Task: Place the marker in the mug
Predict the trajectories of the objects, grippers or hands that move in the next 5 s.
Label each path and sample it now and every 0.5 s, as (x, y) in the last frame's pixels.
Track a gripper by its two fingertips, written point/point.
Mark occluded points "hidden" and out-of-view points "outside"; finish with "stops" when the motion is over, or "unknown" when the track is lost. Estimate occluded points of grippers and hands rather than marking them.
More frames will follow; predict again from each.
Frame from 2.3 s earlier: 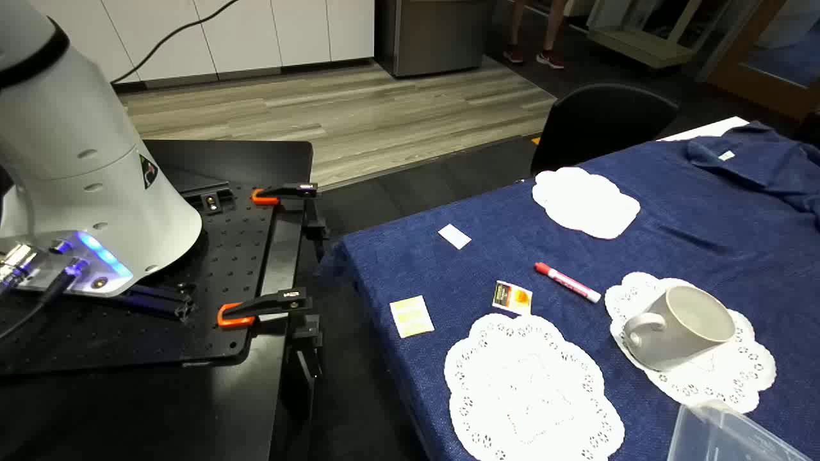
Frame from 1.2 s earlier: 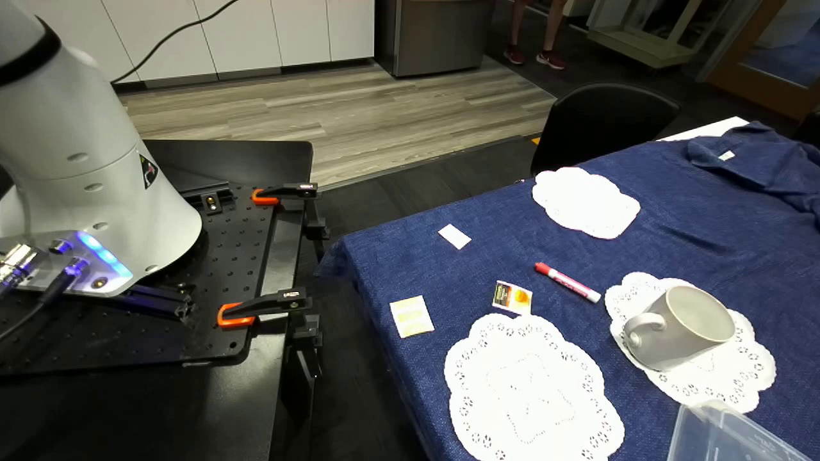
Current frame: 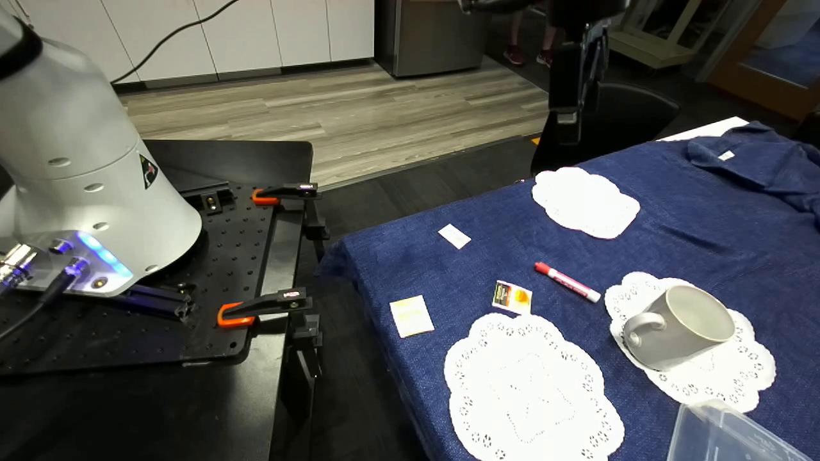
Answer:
red and white marker: (568, 282) (568, 282) (568, 282) (568, 282) (568, 282) (568, 282) (568, 282) (568, 282) (572, 276) (587, 254) (615, 229)
gripper: (572, 138)/(588, 111) (569, 162)/(585, 135) (578, 190)/(603, 163) (578, 228)/(607, 203) (582, 256)/(607, 233) (574, 275)/(596, 251) (570, 284)/(588, 262) (564, 289)/(580, 269) (568, 287)/(575, 278) (575, 278)/(579, 273) (615, 228)/(618, 223)

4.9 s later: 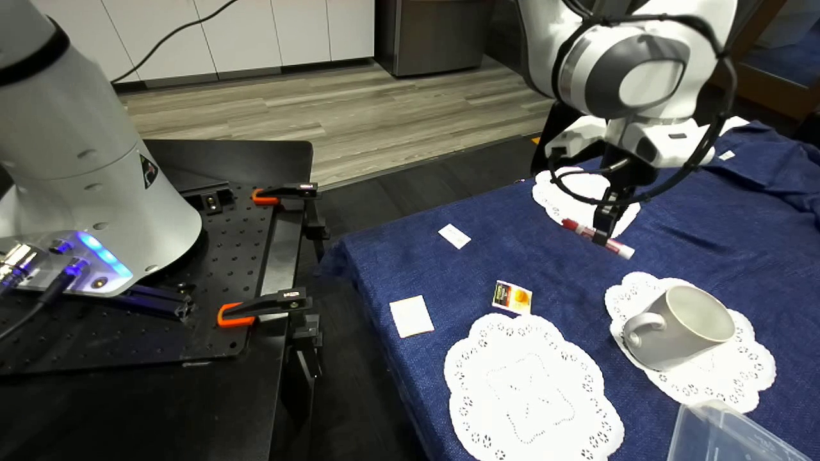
red and white marker: (598, 238) (660, 203) (698, 197) (734, 228) (772, 246) (790, 258) (787, 277) (771, 283) (751, 296) (726, 314) (699, 329)
gripper: (599, 242)/(603, 237) (662, 204)/(665, 198) (701, 198)/(705, 193) (732, 225)/(739, 221) (776, 244)/(787, 240) (788, 254)/(802, 253) (788, 275)/(801, 274) (768, 278)/(778, 276) (741, 295)/(750, 292) (725, 307)/(744, 299) (719, 292)/(762, 276)

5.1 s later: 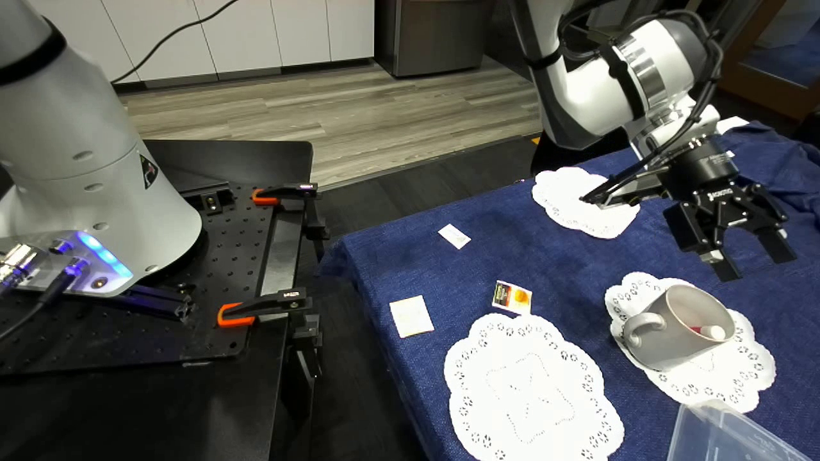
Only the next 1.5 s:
gripper: (732, 278)/(779, 261) (799, 199)/outside (787, 117)/outside (775, 76)/outside

